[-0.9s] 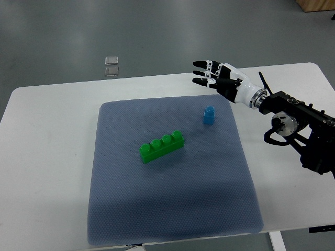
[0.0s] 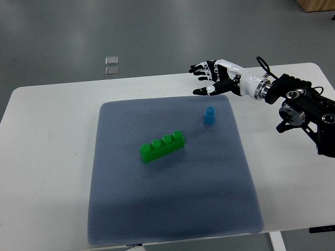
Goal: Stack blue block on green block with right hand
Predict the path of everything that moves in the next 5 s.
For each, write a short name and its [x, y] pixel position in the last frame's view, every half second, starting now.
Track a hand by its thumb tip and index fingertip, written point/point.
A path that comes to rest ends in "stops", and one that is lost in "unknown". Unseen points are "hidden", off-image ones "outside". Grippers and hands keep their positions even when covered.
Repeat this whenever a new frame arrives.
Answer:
small blue block: [209, 116] [209, 116] [209, 116] [209, 116] [209, 116] [209, 116] [209, 116] [210, 116] [210, 115] [209, 115] [178, 115]
right robot hand: [194, 93]/[189, 72] [209, 103]/[199, 84] [221, 114]/[209, 97] [213, 120]/[201, 103] [211, 122]/[198, 107] [212, 120]/[200, 109] [212, 119]/[200, 110] [210, 119]/[200, 111] [209, 118]/[200, 112] [207, 118]/[199, 112] [178, 119]/[168, 112]

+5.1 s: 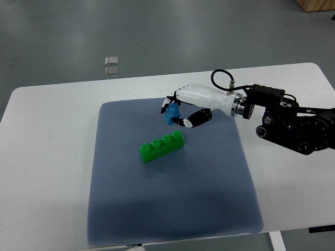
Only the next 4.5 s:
small blue block: [172, 115] [171, 122] [170, 129] [170, 136] stops
right robot hand: [172, 120]/[162, 112] [172, 127]/[161, 120] [171, 134]/[160, 128] [171, 141]/[160, 135] [170, 142]/[159, 136] [171, 142]/[160, 136] [168, 143]/[152, 131] [166, 137]/[149, 118] [172, 101]/[168, 78] [185, 86]/[187, 72]

